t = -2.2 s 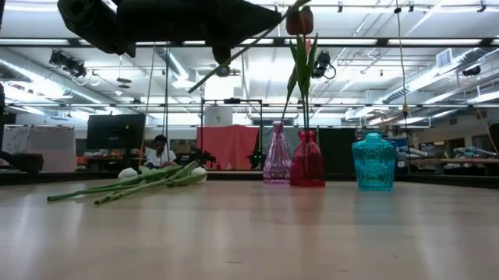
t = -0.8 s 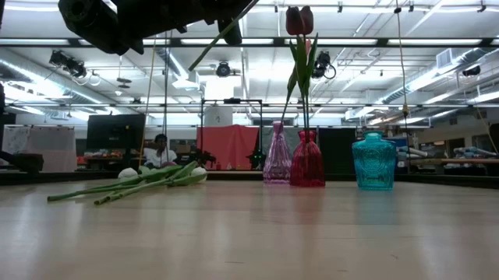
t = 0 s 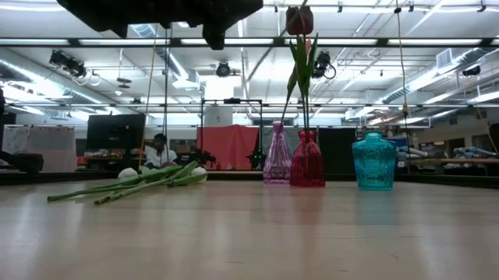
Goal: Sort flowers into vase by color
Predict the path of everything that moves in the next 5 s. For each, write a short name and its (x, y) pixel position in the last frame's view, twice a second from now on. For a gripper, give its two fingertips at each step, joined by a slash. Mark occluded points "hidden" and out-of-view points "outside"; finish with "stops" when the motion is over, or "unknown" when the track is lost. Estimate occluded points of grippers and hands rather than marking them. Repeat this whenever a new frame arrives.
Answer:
pink tulip: (290, 23) (269, 12) (282, 26) (286, 32) (290, 38) (293, 44) (293, 53) (286, 75) (273, 95) (265, 102) (265, 102)
robot's left gripper: (263, 4)/outside (247, 12)/outside (216, 46)/(213, 33) (211, 61)/(209, 49) (211, 65)/(210, 54) (211, 66)/(209, 56) (211, 66)/(209, 55) (211, 67)/(209, 56) (198, 98)/(198, 88) (163, 154)/(166, 147) (152, 157)/(158, 153)
robot's right gripper: outside outside outside (305, 11)/(305, 11) (288, 26)/(289, 26) (293, 7)/(293, 8) (291, 12)/(291, 13) (282, 30)/(283, 30) (290, 47)/(294, 50) outside outside

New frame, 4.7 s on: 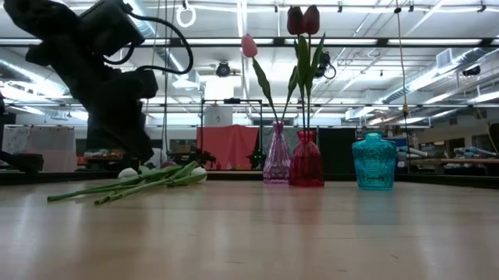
pink tulip: (140, 178) (148, 179) (155, 179) (171, 170) (206, 117) (203, 36) (213, 8) (239, 9) (250, 8) (264, 11) (273, 25)
dark red tulip: (129, 184) (133, 183) (136, 183) (134, 182) (113, 180) stops
white tulip: (125, 180) (125, 180) (125, 180) (115, 180) (78, 180) stops
white tulip: (142, 183) (143, 183) (144, 183) (135, 183) (97, 180) stops
robot's left gripper: (147, 160)/(150, 157) (160, 163)/(165, 157) (168, 182)/(174, 180) (174, 190)/(176, 191) (203, 113)/(203, 113) (213, 12)/(213, 12) outside outside outside (247, 4)/outside (211, 53)/(207, 42)
robot's right gripper: outside outside outside outside outside outside outside outside outside outside (270, 6)/(271, 7)

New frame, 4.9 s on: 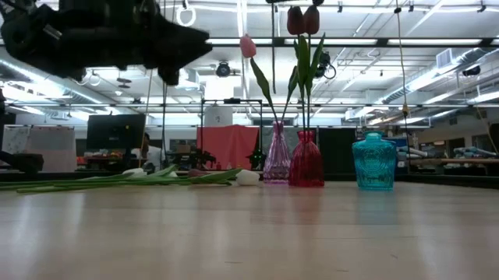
pink tulip: (264, 103) (264, 103) (264, 103) (269, 101) (273, 100) stops
pink tulip: (273, 19) (272, 45) (271, 67) (276, 78) (278, 80) (280, 83) (281, 88) (282, 93) stops
white tulip: (148, 181) (148, 181) (148, 181) (148, 181) (148, 181) (148, 181) (148, 181) (148, 181) (148, 181) (148, 181) (160, 182)
pink tulip: (291, 101) (291, 101) (291, 101) (296, 100) (299, 99) (300, 97) (299, 98) stops
robot's left gripper: (213, 47)/(210, 36) (210, 54)/(206, 44) (210, 61)/(206, 51) (205, 89)/(202, 81) (206, 91)/(205, 83) (206, 95)/(204, 87) (205, 94)/(204, 86) (203, 103)/(201, 96) (175, 160)/(177, 159) (178, 178)/(181, 179) (190, 188)/(190, 188)
robot's right gripper: outside (268, 29)/(268, 29) (262, 55)/(263, 55) (275, 65)/(278, 66) (278, 58)/(283, 60) (282, 31)/(287, 33) (275, 18)/(281, 22) outside/(278, 1) outside/(286, 3) outside outside

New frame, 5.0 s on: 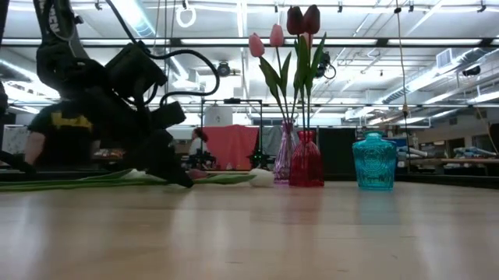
white tulip: (160, 182) (206, 99) (229, 38) (290, 13) (342, 12) (380, 14) (401, 14) (402, 19) (398, 25) (395, 42) (391, 58)
robot's left gripper: (190, 188)/(190, 188) (212, 101)/(211, 100) (257, 34)/(257, 33) outside outside outside outside outside outside (379, 5)/outside (375, 8)/outside
robot's right gripper: outside outside (396, 16)/(393, 22) (381, 20)/(373, 29) outside/(411, 13) outside outside outside (397, 15)/(396, 16) (387, 60)/(387, 60) (388, 64)/(388, 64)

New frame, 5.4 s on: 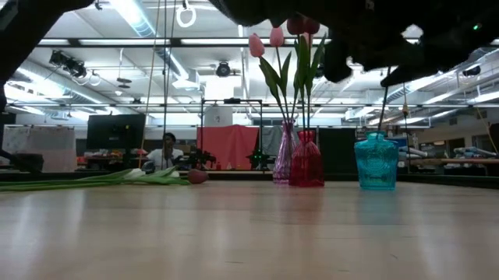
white tulip: (388, 72) (362, 84) (349, 95) stops
dark red tulip: (113, 181) (113, 181) (113, 181) (113, 181) (113, 181) (113, 181) (113, 181) (115, 180) (137, 158) (200, 81) (234, 47)
robot's left gripper: (427, 51)/(459, 36) (395, 80)/(419, 78) (438, 62)/(452, 59) (441, 87)/(444, 85) (253, 125)/(253, 125) (179, 166)/(180, 167) (179, 168)/(184, 173) (181, 182)/(184, 185) (198, 160)/(198, 160) (255, 9)/(254, 7) outside
robot's right gripper: (382, 84)/(382, 84) (366, 110)/(366, 110) (365, 98)/(367, 99) (365, 55)/(366, 61) (358, 53)/(359, 59) (342, 49)/(342, 55) (339, 56)/(340, 61) (340, 52)/(340, 57) (347, 49)/(347, 55) (356, 3)/(351, 14) outside

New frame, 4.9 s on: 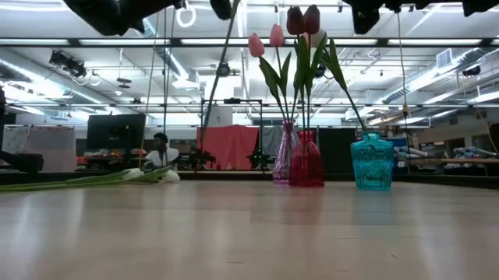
dark red tulip: (225, 51) (271, 35) (299, 19) (326, 17) (354, 14) (349, 26) (337, 42) (318, 62) (312, 83) (317, 96) (322, 101)
robot's left gripper: outside outside outside outside outside (267, 51)/(267, 38) (267, 47)/(267, 33) (266, 58)/(266, 43) (262, 77)/(263, 64) (249, 86)/(253, 75) (238, 96)/(244, 87)
robot's right gripper: outside outside outside/(283, 6) (296, 7)/(296, 9) outside (362, 5)/(362, 6) (332, 36)/(332, 36) (308, 56)/(308, 57) (304, 61)/(304, 62) (306, 85)/(306, 88) (314, 83)/(313, 86)

